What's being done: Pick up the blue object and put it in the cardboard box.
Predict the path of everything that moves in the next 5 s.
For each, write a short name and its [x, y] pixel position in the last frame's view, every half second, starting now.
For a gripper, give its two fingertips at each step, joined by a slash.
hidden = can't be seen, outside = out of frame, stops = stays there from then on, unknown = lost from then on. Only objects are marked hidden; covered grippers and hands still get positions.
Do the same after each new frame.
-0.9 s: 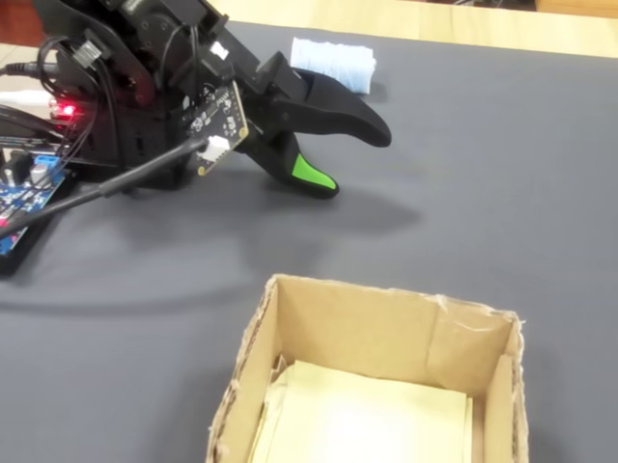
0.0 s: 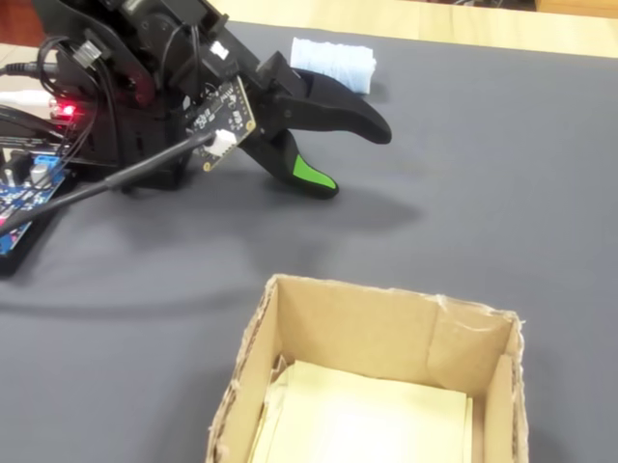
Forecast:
light blue thread spool: [332, 68] [332, 68] [332, 68] [332, 68] [332, 68] [332, 68] [332, 68] [337, 68] [349, 68] [364, 62] [386, 57]
gripper: [380, 158]/[341, 188] [380, 157]/[341, 188] [380, 158]/[341, 188] [380, 155]/[340, 187] [369, 159]/[322, 181] [365, 97]/[323, 127] outside/[363, 19] [346, 6]/[334, 44] [360, 45]/[353, 66] [394, 27]/[384, 52] [433, 15]/[413, 45]

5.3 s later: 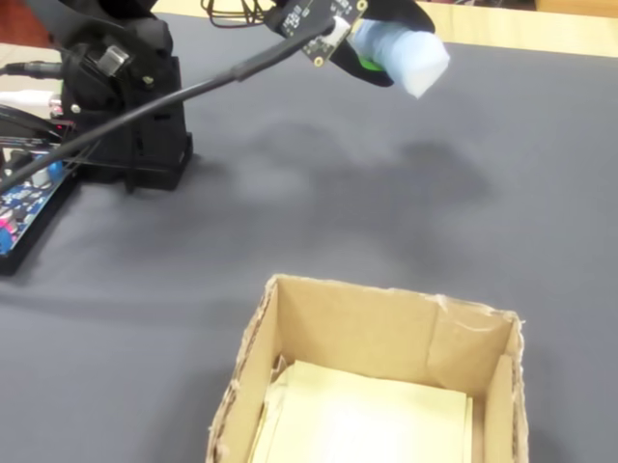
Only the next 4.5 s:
light blue thread spool: [399, 54] [417, 103] [371, 161] [359, 246] [358, 339] [354, 422] [359, 431] stops
gripper: [444, 18]/[421, 50] [461, 84]/[439, 108] [408, 156]/[397, 173] [388, 227]/[381, 236] [366, 364]/[360, 357] [433, 258]/[404, 273] [520, 24]/[473, 81] outside/[462, 53] [446, 73]/[408, 120] [408, 114]/[373, 152]

